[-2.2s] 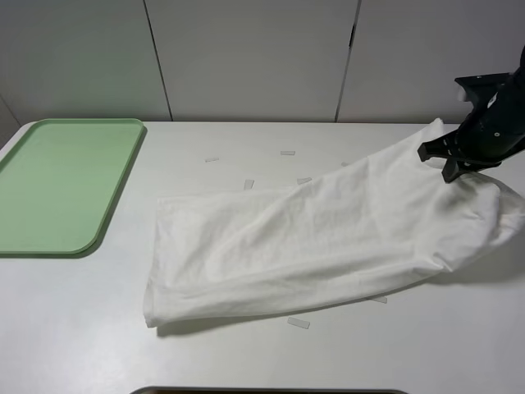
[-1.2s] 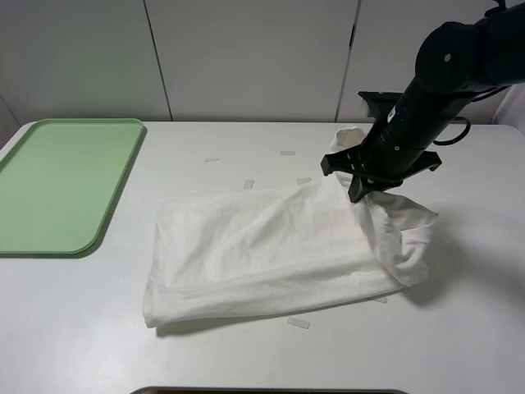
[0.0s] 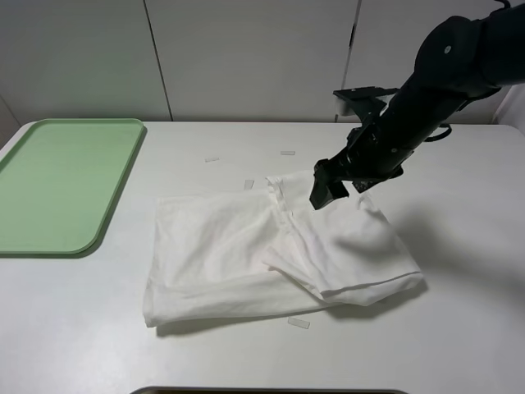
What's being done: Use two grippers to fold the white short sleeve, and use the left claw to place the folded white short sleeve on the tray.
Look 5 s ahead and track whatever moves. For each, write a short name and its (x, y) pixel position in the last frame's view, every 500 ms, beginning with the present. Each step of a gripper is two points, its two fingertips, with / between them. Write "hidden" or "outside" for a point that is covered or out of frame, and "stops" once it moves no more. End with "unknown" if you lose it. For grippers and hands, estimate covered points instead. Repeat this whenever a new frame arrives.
right gripper: (316, 209)/(345, 197) (415, 171)/(444, 163) (475, 149)/(504, 143) outside outside outside outside outside outside outside outside

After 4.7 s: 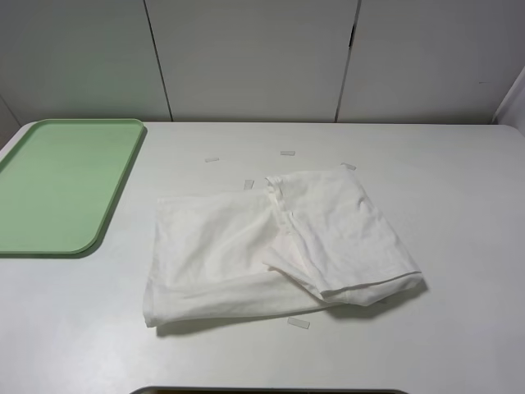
white short-sleeve shirt: (279, 248) (279, 248) (279, 248) (279, 248) (279, 248) (279, 248) (279, 248) (279, 248) (279, 248) (248, 252) (183, 241)
left gripper: outside outside outside outside (118, 208)/(70, 230) (139, 214)/(94, 237) (165, 231)/(127, 257) (197, 242)/(163, 261) (199, 251)/(193, 254) (158, 250)/(154, 253) (104, 210)/(100, 213)

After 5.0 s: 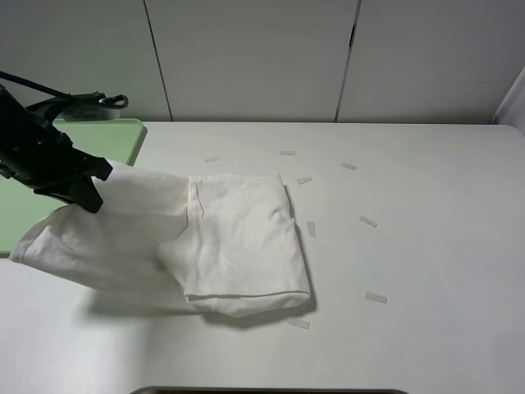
white short-sleeve shirt: (178, 240) (212, 241) (246, 243) (262, 248) (277, 246) (275, 247) stops
left gripper: (99, 207)/(95, 210) (163, 197)/(159, 200) (227, 194)/(223, 198) (274, 215)/(269, 218) (330, 215)/(315, 218) (279, 178)/(267, 180) (228, 141)/(219, 142) (183, 158)/(176, 158) (161, 203)/(154, 204) (167, 212)/(130, 216) (194, 213)/(137, 222)

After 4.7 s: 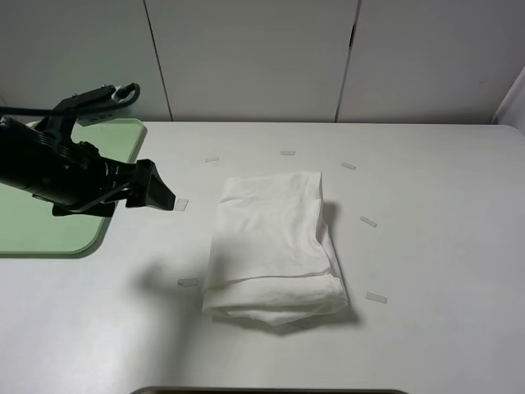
white short-sleeve shirt: (273, 250) (273, 250) (273, 250) (275, 250) (277, 250) (257, 243) (155, 211) (82, 183) (56, 164) (44, 166) (44, 177)
left gripper: (174, 204)/(113, 210) (210, 221)/(155, 231) (247, 238)/(198, 251) (246, 237)/(213, 246) (246, 236)/(228, 242) (227, 226)/(223, 229) (139, 192)/(135, 195) (72, 169)/(68, 173) (46, 154)/(41, 158) (33, 149)/(27, 154) (40, 128)/(23, 140)

